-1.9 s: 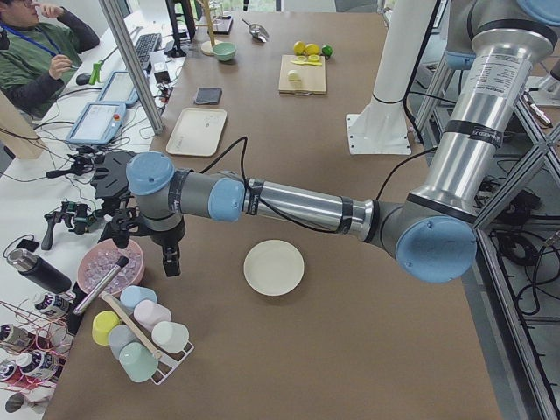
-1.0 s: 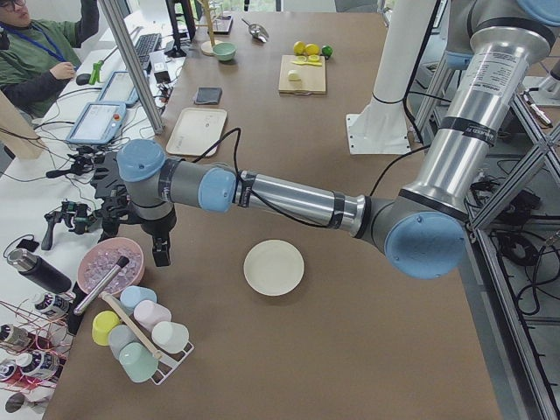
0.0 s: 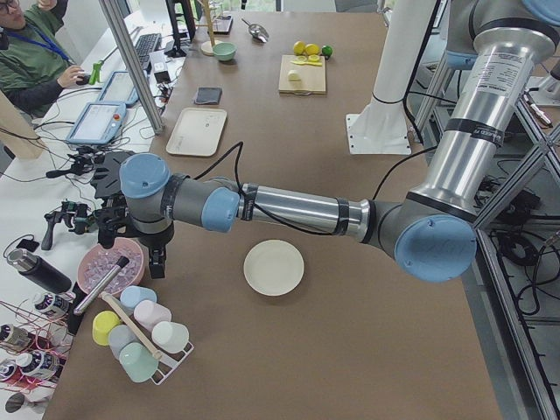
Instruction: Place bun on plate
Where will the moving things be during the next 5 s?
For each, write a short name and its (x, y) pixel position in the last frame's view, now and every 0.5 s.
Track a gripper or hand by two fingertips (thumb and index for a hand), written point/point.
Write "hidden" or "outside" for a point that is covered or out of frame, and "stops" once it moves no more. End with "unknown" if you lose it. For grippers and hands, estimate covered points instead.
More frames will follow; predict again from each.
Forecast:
round cream plate: (274, 268) (274, 268) (274, 268) (274, 268) (274, 268) (274, 268) (274, 266) (274, 265) (273, 263) (259, 243) (245, 223)
hand on the left: (79, 76)/(85, 72) (82, 77)/(89, 76) (79, 71)/(85, 72) (76, 65)/(81, 68) (77, 60)/(82, 65) (79, 57)/(86, 61) (79, 58)/(86, 62) stops
hand on the right: (43, 8)/(39, 3) (52, 43)/(49, 46) (60, 54)/(59, 60) (69, 62)/(68, 70) (74, 63)/(72, 74) (76, 63)/(74, 74) (76, 63)/(74, 75) (76, 64)/(74, 75) (76, 64)/(73, 75) (73, 63)/(71, 76) (69, 63)/(68, 76)
robot's left gripper: (160, 274)/(161, 242) (164, 262)/(169, 231) (184, 264)/(190, 235) (222, 283)/(229, 256) (243, 303)/(254, 277) (245, 300)/(258, 276) (250, 299)/(264, 277) (255, 296)/(265, 280) (260, 290)/(261, 288) (253, 286)/(255, 284) (239, 268)/(240, 267)

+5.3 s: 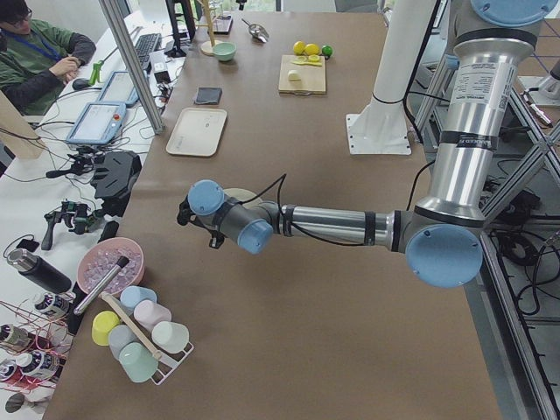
round cream plate: (236, 210) (247, 179) (257, 147) (265, 124) (270, 124) (274, 124) stops
hand on the left: (74, 60)/(79, 63) (75, 59)/(81, 62) (76, 58)/(83, 62) (74, 54)/(82, 59) (64, 46)/(73, 51) (55, 37)/(64, 43) (51, 30)/(60, 36) (54, 27)/(62, 28) (57, 26)/(64, 24) (75, 53)/(82, 58) (80, 61)/(87, 68)
hand on the right: (67, 62)/(66, 76) (70, 62)/(68, 75) (72, 63)/(69, 75) (71, 60)/(67, 71) (64, 51)/(58, 57) (56, 41)/(48, 44) (53, 34)/(45, 36) (54, 27)/(46, 33) (54, 22)/(47, 29) (44, 17)/(37, 13) (41, 15)/(34, 8)
robot's left gripper: (226, 236)/(226, 235) (228, 176)/(228, 175) (249, 147)/(249, 146) (268, 140)/(268, 139) (272, 138)/(273, 137) (267, 139)/(271, 127) (251, 139)/(257, 120) (232, 158)/(244, 140) (220, 165)/(233, 147) (214, 164)/(229, 147) (209, 164)/(225, 147)
robot's right gripper: (242, 12)/(239, 6) (242, 15)/(239, 8) (242, 16)/(239, 9) (242, 17)/(239, 10) (241, 18)/(238, 11) (241, 17)/(238, 10) (242, 19)/(239, 12) (249, 35)/(247, 28) (264, 57)/(262, 49) (281, 71)/(280, 62) (288, 78)/(287, 69)

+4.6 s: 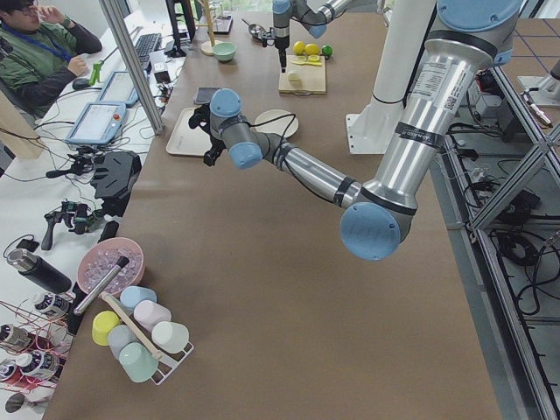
pale yellow bun: (294, 75) (294, 75) (294, 75) (288, 76) (280, 76) (275, 84) (271, 98) (268, 111) (266, 119) (265, 125) (264, 126)
robot's left gripper: (212, 164)/(227, 146) (208, 165)/(224, 148) (206, 166)/(222, 149) (206, 166)/(222, 150) (206, 165)/(221, 148) (209, 164)/(224, 147) (210, 166)/(225, 148) (209, 171)/(223, 153) (206, 174)/(220, 156) (203, 175)/(217, 157) (184, 199)/(197, 177)
robot's right gripper: (284, 74)/(283, 65) (290, 79)/(289, 69) (293, 80)/(292, 72) (294, 77)/(293, 76) (284, 77)/(284, 76) (267, 81)/(267, 80) (267, 101)/(266, 101) (269, 117)/(268, 116) (273, 117)/(266, 111) (271, 109)/(264, 103) (253, 80)/(248, 75)

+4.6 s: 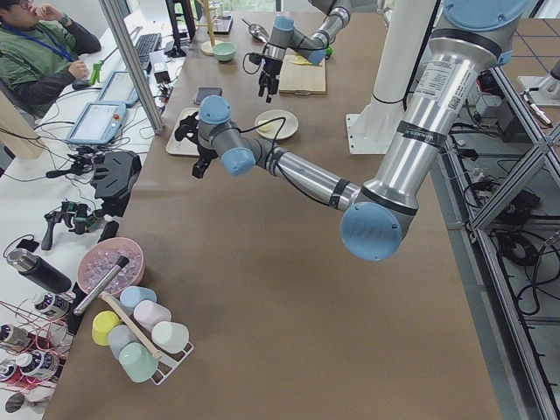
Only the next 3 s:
robot's left gripper: (199, 177)/(212, 159) (180, 211)/(191, 188) (170, 253)/(173, 225) (173, 278)/(172, 249) (174, 285)/(172, 256) (174, 288)/(170, 258) (170, 292)/(174, 261)
robot's right gripper: (267, 102)/(260, 96) (248, 70)/(243, 66) (240, 47)/(237, 40) (242, 34)/(242, 26) (244, 23)/(246, 15) (246, 18)/(248, 11) (247, 18)/(248, 11)

